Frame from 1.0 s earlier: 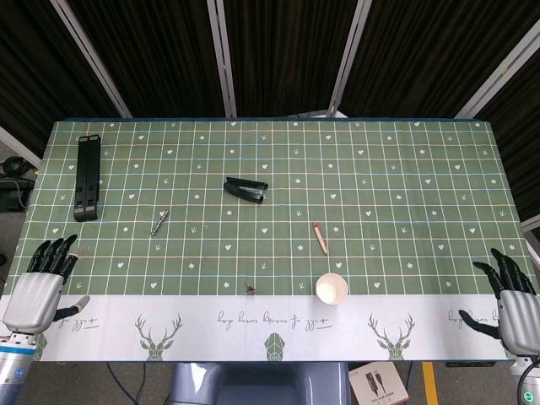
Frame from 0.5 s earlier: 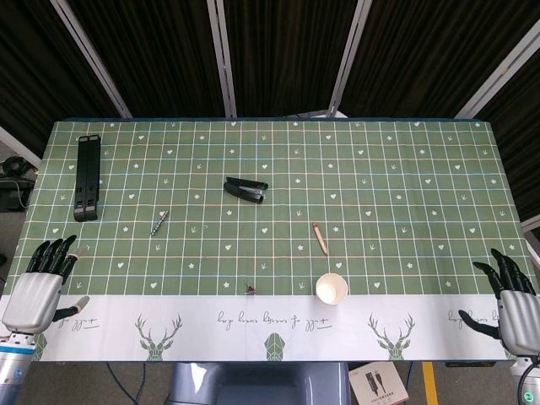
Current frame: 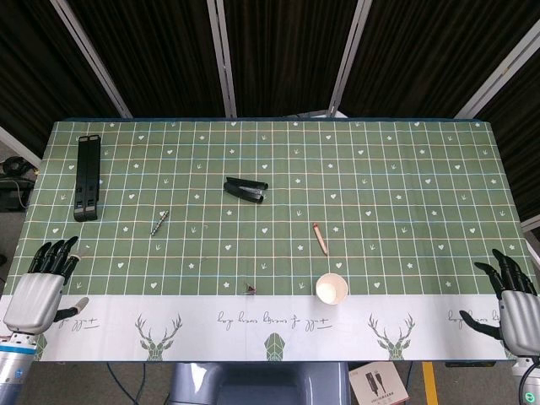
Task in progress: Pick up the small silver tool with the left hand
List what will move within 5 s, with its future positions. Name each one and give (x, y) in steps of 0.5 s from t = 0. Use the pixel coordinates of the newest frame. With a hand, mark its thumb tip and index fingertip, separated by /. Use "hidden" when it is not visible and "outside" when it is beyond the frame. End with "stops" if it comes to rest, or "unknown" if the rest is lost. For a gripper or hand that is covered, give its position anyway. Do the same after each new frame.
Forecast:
left hand: (87, 299)/(87, 249) (94, 278)/(95, 238) (112, 253)/(116, 221) (125, 232)/(130, 205) (141, 229)/(152, 205) (146, 230)/(160, 207) (149, 231)/(161, 208) (158, 230)/(168, 208) (169, 232)/(179, 210) (174, 232)/(182, 210) (160, 229)/(168, 208)

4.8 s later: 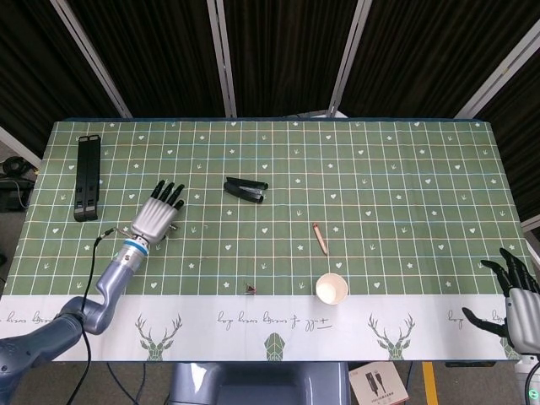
small silver tool: (165, 223) (165, 223) (165, 223) (165, 223) (165, 223) (166, 223) (170, 220) (175, 215) (180, 222) hidden (190, 235)
left hand: (168, 234)/(178, 210) (153, 224)/(159, 207) (152, 222)/(158, 210) (154, 222)/(160, 212) (156, 222)/(162, 214) (158, 221)/(162, 215) (161, 219)/(165, 213) (166, 213)/(171, 208) (174, 220)/(181, 216) (185, 231)/(192, 230) (187, 233)/(194, 235)

